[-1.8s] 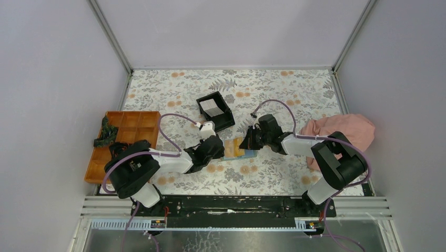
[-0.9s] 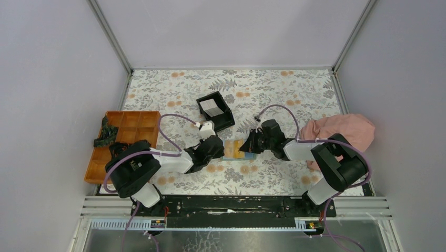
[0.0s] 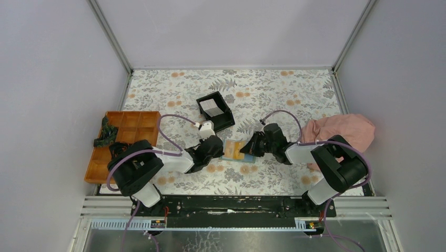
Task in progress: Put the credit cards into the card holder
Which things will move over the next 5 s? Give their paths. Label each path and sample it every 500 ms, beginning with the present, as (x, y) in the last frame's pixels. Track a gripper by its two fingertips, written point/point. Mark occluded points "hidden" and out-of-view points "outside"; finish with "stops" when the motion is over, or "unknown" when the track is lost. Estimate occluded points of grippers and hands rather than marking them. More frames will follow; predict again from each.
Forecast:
green card holder with blue sleeves: (239, 151) (239, 152) (240, 153) (241, 153) (241, 153) (242, 152) (243, 151) (246, 151) (249, 151) stops
robot's left gripper: (221, 147)/(222, 147) (223, 147)/(223, 147) (223, 147)/(223, 147) (223, 147)/(223, 147) (223, 148)/(223, 148) (225, 150)/(225, 150) (225, 150)/(225, 150) (227, 151)/(227, 151) (230, 152)/(230, 152) stops
robot's right gripper: (241, 151)/(241, 151) (243, 152)/(243, 152) (244, 153)/(244, 153) (243, 154)/(243, 154) (242, 153)/(242, 153) (242, 151)/(242, 151) (241, 151)/(241, 151) (237, 149)/(244, 151) (241, 150)/(248, 151) (247, 152)/(254, 153) (248, 152)/(254, 152)

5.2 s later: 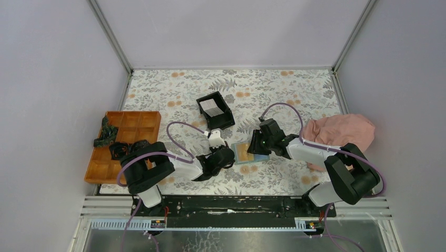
robot's right gripper: (248, 151)/(253, 151) (245, 151)/(250, 151) (244, 150)/(249, 151) (242, 146)/(251, 147) (258, 143)/(270, 145) (267, 156)/(280, 160) (264, 149)/(275, 155) (264, 151)/(272, 158) (264, 155)/(271, 162) (266, 159)/(270, 163) (269, 160)/(269, 160)

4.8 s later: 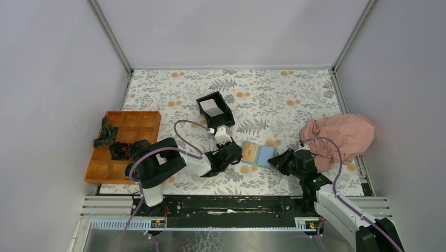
green card holder with blue sleeves: (258, 154) (257, 152) (254, 149) (253, 152) (250, 154) (246, 155) (243, 155) (245, 155) stops
gold credit card: (249, 152) (249, 150) (248, 147) (246, 150) (242, 153) (239, 154) (236, 154) hidden (249, 154) hidden hidden
robot's left gripper: (238, 150)/(239, 150) (228, 154)/(238, 150) (232, 155)/(241, 150) (235, 155)/(242, 150) (231, 155)/(234, 153) (230, 156)/(232, 155) (228, 157)/(230, 157) (233, 156)/(235, 155) (238, 155)/(243, 155) (242, 156)/(248, 157) (242, 157)/(249, 157)
robot's right gripper: (269, 160)/(270, 161) (268, 157)/(268, 157) (265, 152)/(265, 152) (263, 154)/(263, 154) (262, 158)/(262, 158) (259, 159)/(259, 159) (256, 158)/(256, 158) (253, 160)/(253, 160) stops

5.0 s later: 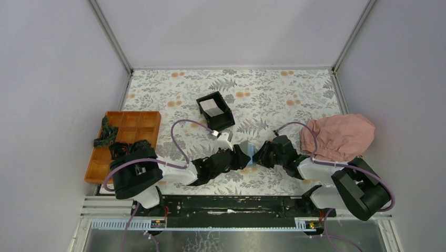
robot's left gripper: (242, 157)/(250, 157) (243, 158)/(250, 158) (242, 158)/(250, 158) (241, 159)/(251, 159) (239, 156)/(251, 156) (232, 154)/(239, 153) (230, 158)/(238, 158) (236, 155)/(245, 155) (237, 157)/(246, 157) (240, 157)/(249, 157) (241, 156)/(249, 156)
robot's right gripper: (250, 159)/(253, 160) (253, 159)/(257, 161) (255, 158)/(259, 160) (257, 158)/(264, 162) (260, 154)/(266, 159) (257, 153)/(263, 157) (256, 152)/(261, 157) (258, 153)/(263, 157) (258, 152)/(263, 157) (256, 151)/(260, 156) (255, 151)/(260, 155)

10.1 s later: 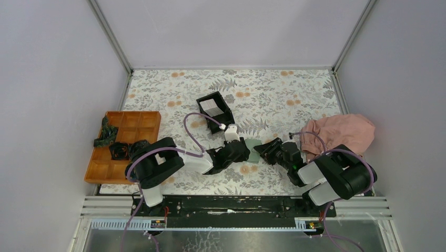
robot's left gripper: (243, 151)/(249, 151) (243, 151)/(248, 150) (243, 150)/(248, 150) (243, 149)/(247, 149) (243, 149)/(246, 149) (242, 148)/(246, 148) (242, 148)/(246, 148) (242, 148)/(245, 148) (242, 149)/(245, 149) (237, 151)/(248, 149) (230, 151)/(241, 150)

